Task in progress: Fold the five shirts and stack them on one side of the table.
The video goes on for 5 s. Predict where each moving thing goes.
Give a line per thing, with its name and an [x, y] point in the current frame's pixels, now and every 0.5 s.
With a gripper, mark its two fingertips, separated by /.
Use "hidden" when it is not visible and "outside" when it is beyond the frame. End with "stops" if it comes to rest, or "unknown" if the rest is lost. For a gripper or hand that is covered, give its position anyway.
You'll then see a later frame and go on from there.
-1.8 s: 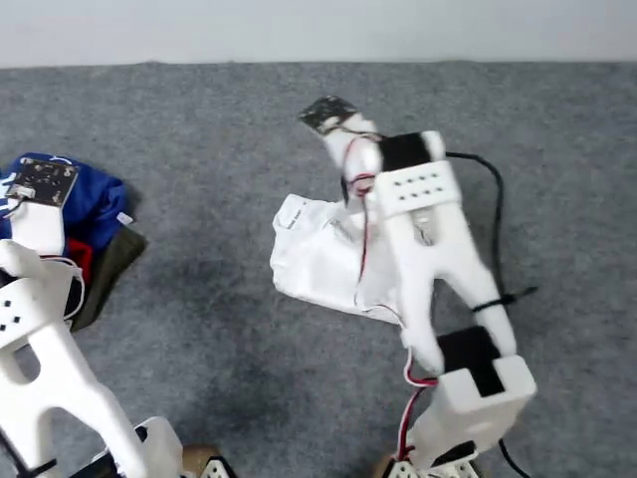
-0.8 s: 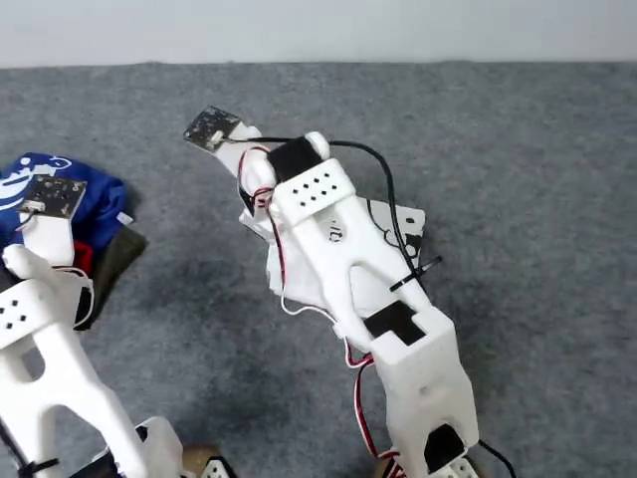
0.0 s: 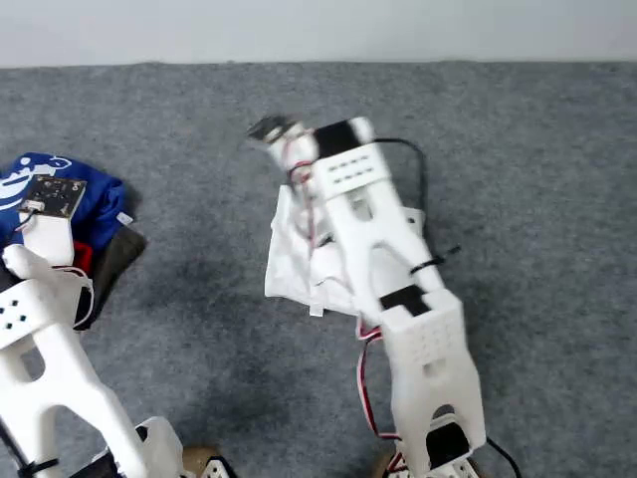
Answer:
white printed shirt: [344, 254] [344, 256] [344, 256] [344, 256] [348, 257] [349, 257] [349, 257] [351, 257] [352, 257] [357, 256] [384, 245]
right gripper: [317, 244]/[328, 233] [285, 278]/[296, 267] [335, 266]/[347, 255] [393, 244]/[405, 237] [413, 248]/[426, 241] [417, 269]/[439, 259] [380, 280]/[425, 273] [369, 286]/[418, 279] [378, 286]/[413, 279] [393, 279]/[408, 273] [416, 259]/[431, 252]

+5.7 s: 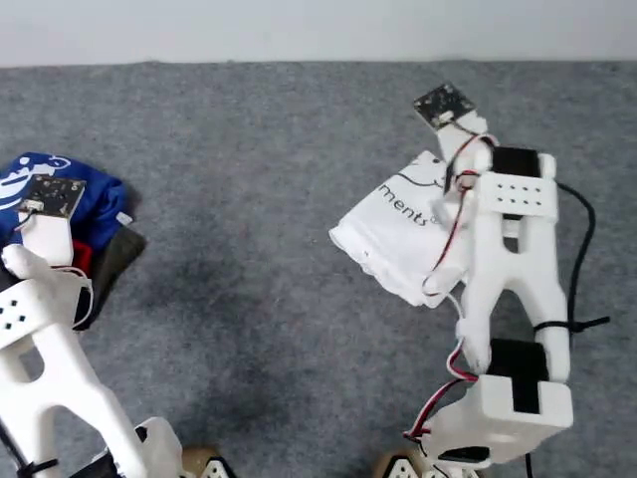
white printed shirt: [423, 229] [422, 230] [421, 230] [421, 230] [421, 230] [422, 228] [461, 234] [556, 251] [597, 257] stops
left gripper: [80, 297]/[66, 291] [80, 297]/[66, 291] [80, 297]/[66, 291] [80, 297]/[66, 291] [80, 297]/[66, 291] [80, 297]/[66, 291] [81, 299]/[67, 293] [83, 306]/[70, 300] [86, 310]/[72, 305] stops
right gripper: [450, 229]/[464, 220] [413, 247]/[428, 237] [379, 253]/[402, 242] [403, 229]/[455, 235] [416, 231]/[463, 251] [428, 237]/[456, 251] [477, 250]/[491, 260] [578, 273]/[590, 283] [619, 274]/[631, 290] [594, 256]/[612, 270] [587, 253]/[604, 261]

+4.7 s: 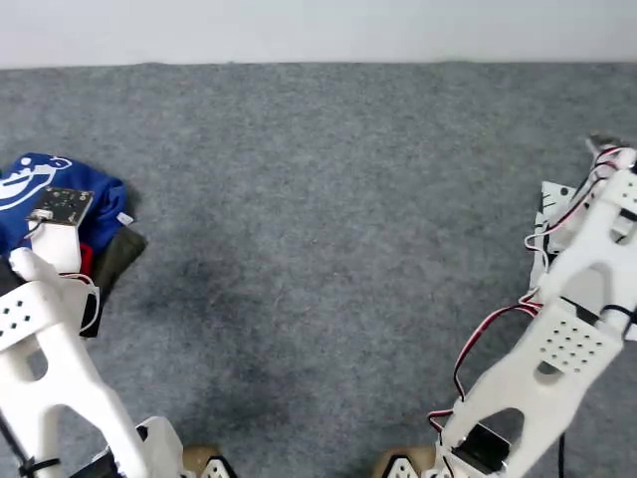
left gripper: [87, 312]/[73, 306] [87, 312]/[73, 306] [87, 312]/[73, 306] [87, 312]/[73, 306] [87, 312]/[73, 306] [87, 312]/[73, 306] [84, 305]/[69, 299] [79, 295]/[63, 289] [73, 282]/[41, 277] [65, 273]/[17, 268] [55, 281]/[4, 274]
right gripper: [577, 248]/[597, 257] [593, 256]/[608, 264] [577, 286]/[591, 293] [621, 297]/[634, 305] [622, 299]/[634, 307] [623, 301]/[635, 309] [621, 295]/[634, 304] [613, 282]/[628, 292] [570, 287]/[589, 296] [528, 320]/[547, 329] [519, 368]/[538, 378]

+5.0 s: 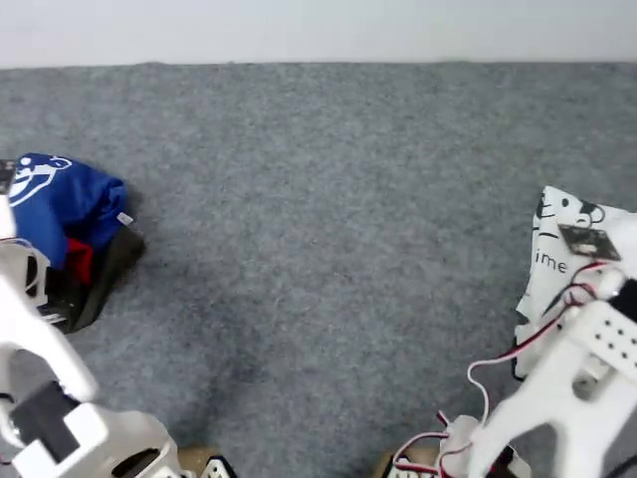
blue printed shirt: [55, 207] [57, 214] [58, 221] [77, 230] [160, 243] [244, 256] [278, 261] stops
left gripper: [55, 281]/[4, 274] [56, 261]/[19, 256] [57, 241]/[34, 238] [84, 225]/[73, 222] [218, 224]/[207, 218] [351, 223]/[341, 215] [293, 213]/[272, 200] [121, 208]/[86, 194] [21, 249]/[1, 242] outside outside
right gripper: [519, 368]/[538, 378] [520, 372]/[539, 381] [522, 376]/[541, 384] [523, 378]/[542, 386] [519, 376]/[538, 384] [515, 374]/[535, 381] [446, 364]/[469, 357] [333, 349]/[359, 323] [232, 350]/[254, 315] [214, 370]/[235, 333] [216, 363]/[230, 340]

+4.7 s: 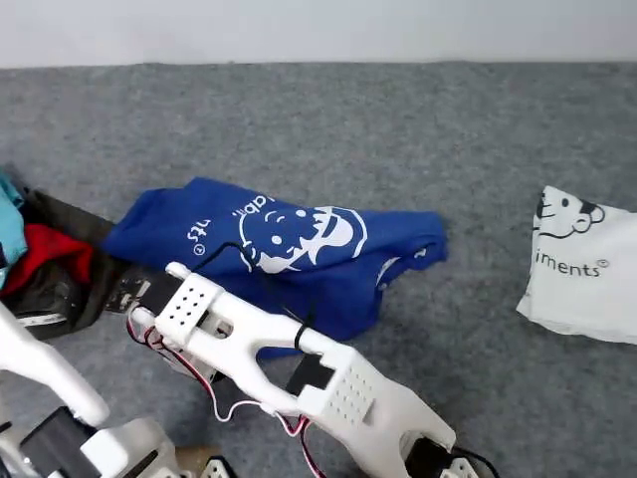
blue printed shirt: [279, 262] [280, 262] [280, 259] [287, 258] [304, 266] [312, 273] [313, 274] [312, 275] [315, 270] [311, 272] [303, 281]
left gripper: outside outside outside [70, 279]/[25, 265] [146, 281]/[110, 255] [209, 293]/[180, 256] [230, 309]/[201, 269] [240, 316]/[218, 287] [226, 296]/[214, 282] [210, 297]/[200, 285] [196, 313]/[183, 296]
right gripper: [215, 376]/[234, 339] [217, 355]/[227, 342] [255, 341]/[264, 329] [339, 332]/[346, 320] [431, 337]/[437, 325] [461, 342]/[467, 330] [460, 341]/[466, 329] [460, 341]/[466, 329] [471, 332]/[478, 321] [479, 327]/[490, 312] [483, 326]/[501, 304]

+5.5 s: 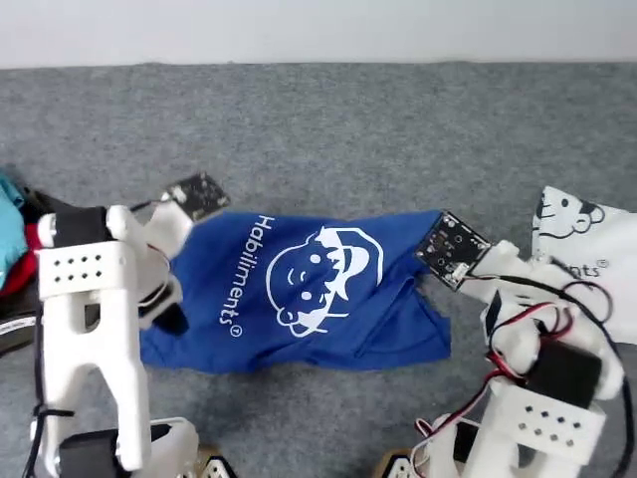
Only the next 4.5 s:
left gripper: [181, 330]/[165, 308] [184, 336]/[166, 309] [188, 343]/[168, 311] [188, 316]/[172, 293] [177, 298]/[159, 274] [182, 306]/[164, 284] [186, 274]/[175, 262] [169, 283]/[156, 258] [161, 316]/[144, 277] [170, 315]/[155, 292]
right gripper: [488, 326]/[512, 297] [482, 331]/[507, 303] [477, 336]/[502, 309] [475, 339]/[500, 312] stops

